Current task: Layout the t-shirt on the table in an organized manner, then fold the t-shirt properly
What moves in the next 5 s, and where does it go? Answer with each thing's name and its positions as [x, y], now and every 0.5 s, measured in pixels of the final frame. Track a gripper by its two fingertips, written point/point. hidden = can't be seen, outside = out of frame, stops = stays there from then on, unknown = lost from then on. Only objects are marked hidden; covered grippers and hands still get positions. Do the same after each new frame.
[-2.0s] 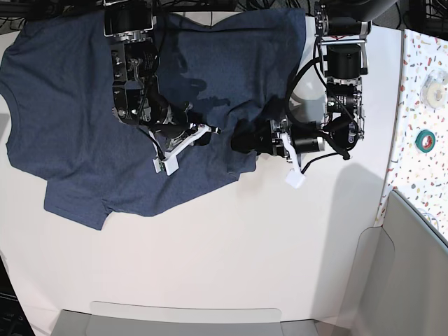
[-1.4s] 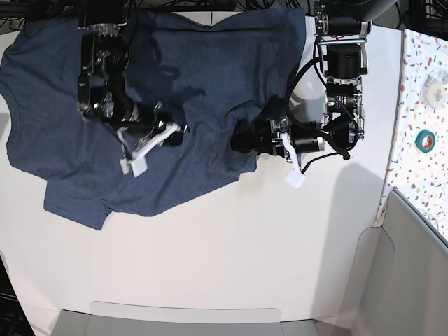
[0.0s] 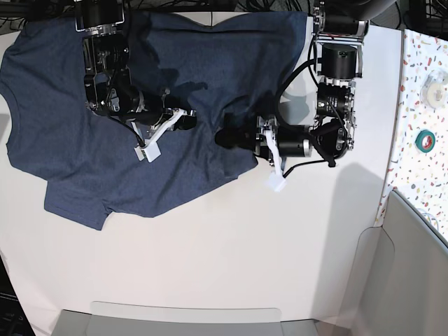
robot's left gripper: [226, 143]/[217, 137] [250, 176]/[244, 178] [265, 172]/[257, 171] [254, 130]/[244, 122] [227, 139]/[217, 131] [251, 153]/[240, 145] [232, 130]/[221, 122] [212, 138]/[200, 130] [220, 162]/[213, 163] [197, 149]/[188, 147] [216, 190]/[212, 194]

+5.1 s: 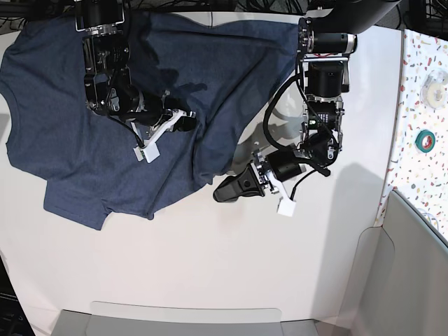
dark blue t-shirt: [134, 104] [134, 104] [134, 104] [134, 104] [142, 111] [147, 116] [148, 116] [149, 116] [149, 116] [148, 114] [146, 110]
robot's left gripper: [219, 194]/[216, 198] [232, 180]/[221, 178] [219, 166]/[206, 165] [204, 164]/[202, 164] [227, 198]/[226, 198] [273, 227]/[273, 228] [320, 217]/[315, 224] [323, 192]/[316, 197] [304, 187]/[296, 189] [299, 186]/[291, 187] [289, 196]/[280, 196]
robot's right gripper: [190, 113]/[189, 113] [190, 113]/[190, 113] [190, 113]/[190, 113] [190, 113]/[190, 113] [190, 113]/[190, 113] [189, 113]/[189, 112] [188, 113]/[188, 113] [188, 162]/[188, 162] [205, 163]/[205, 163] [206, 131]/[206, 131] [197, 122]/[197, 122]

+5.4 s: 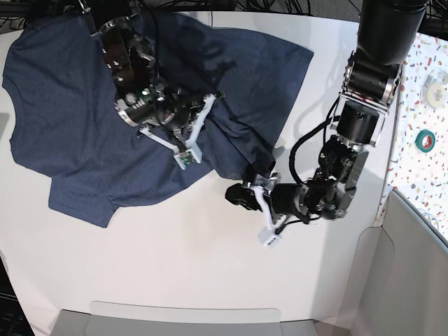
robot's left gripper: [237, 199]/[226, 194] [233, 182]/[222, 177] [256, 166]/[246, 159] [281, 168]/[271, 160] [269, 169]/[258, 163] [263, 166]/[252, 158] [256, 158]/[256, 158] [211, 111]/[211, 111] [215, 98]/[214, 95] [223, 149]/[214, 133] [177, 145]/[170, 132]
robot's right gripper: [199, 118]/[198, 118] [151, 91]/[151, 91] [131, 104]/[131, 104] [129, 110]/[129, 110] [130, 110]/[130, 110] [130, 110]/[130, 110] [130, 110]/[130, 110] [130, 110]/[130, 110] [129, 114]/[129, 114] stops

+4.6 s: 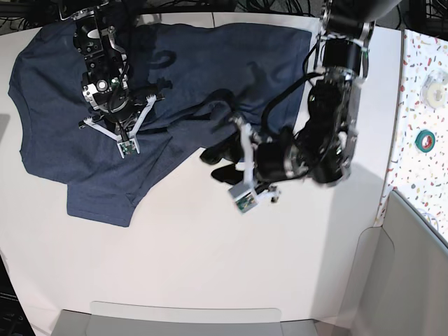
dark blue t-shirt: [148, 102] [148, 103] [148, 103] [153, 109] [161, 118] [163, 118] [164, 119] [165, 119] [163, 124] [160, 134] [160, 136]
robot's left gripper: [214, 164]/[205, 148] [178, 137]/[172, 124] [175, 129]/[174, 128] [200, 186]/[199, 185] [276, 248]/[276, 248] [296, 227]/[295, 228] [311, 232]/[299, 240] [316, 197]/[310, 198] [330, 137]/[330, 137] [333, 125]/[332, 125] [282, 87]/[282, 87]
robot's right gripper: [129, 114]/[129, 114] [129, 117]/[129, 117] [129, 117]/[129, 117] [129, 117]/[129, 117] [129, 117]/[129, 117] [130, 117]/[130, 117] [133, 120]/[133, 120] [114, 163]/[114, 163] [80, 161]/[79, 161] [79, 193]/[79, 193] [62, 189]/[62, 189]

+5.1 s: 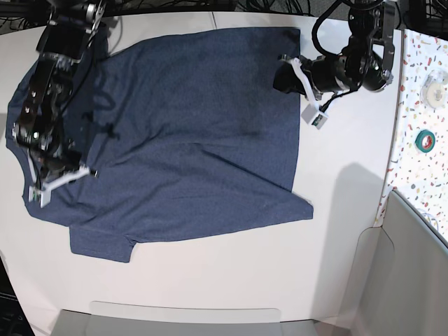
dark blue t-shirt: [160, 136] [167, 137] [178, 134] [183, 131] stops
robot's left gripper: [276, 84]/[275, 83] [313, 95]/[313, 95] [330, 84]/[330, 84] [326, 68]/[326, 68] [333, 70]/[333, 70] [327, 68]/[327, 68] [325, 68]/[325, 68] [324, 67]/[324, 67] [327, 80]/[325, 79] [370, 60]/[361, 61] [344, 40]/[337, 41]
robot's right gripper: [75, 178]/[74, 178] [76, 132]/[76, 132] [82, 116]/[82, 116] [97, 109]/[97, 109] [71, 79]/[70, 79] [63, 62]/[53, 50] [72, 51]/[60, 37] [74, 62]/[65, 51] [77, 58]/[77, 57] stops

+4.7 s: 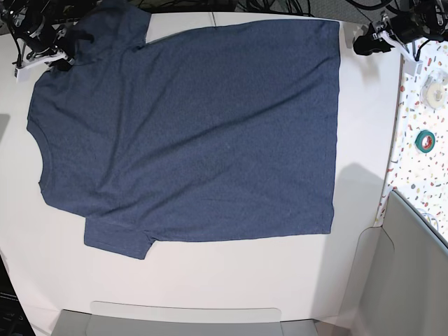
dark blue t-shirt: [183, 131] [183, 131] [183, 131] [182, 126] [181, 137] [179, 147] [179, 153] [181, 156] stops
robot's left gripper: [365, 46]/[357, 48] [330, 34]/[323, 35] [320, 27]/[314, 27] [319, 30]/[318, 30] [323, 60]/[322, 60] [345, 107]/[345, 107] [343, 116]/[343, 116] [344, 117]/[344, 117] [344, 117]/[344, 117] [348, 117]/[340, 117] [348, 117]/[340, 118]
robot's right gripper: [76, 58]/[76, 58] [76, 59]/[76, 58] [76, 58]/[76, 58] [73, 47]/[73, 46] [70, 65]/[69, 65] [59, 95]/[59, 95] [60, 101]/[60, 101] [67, 117]/[66, 117] [68, 118]/[68, 118] [75, 120]/[61, 115] [73, 132]/[52, 126]

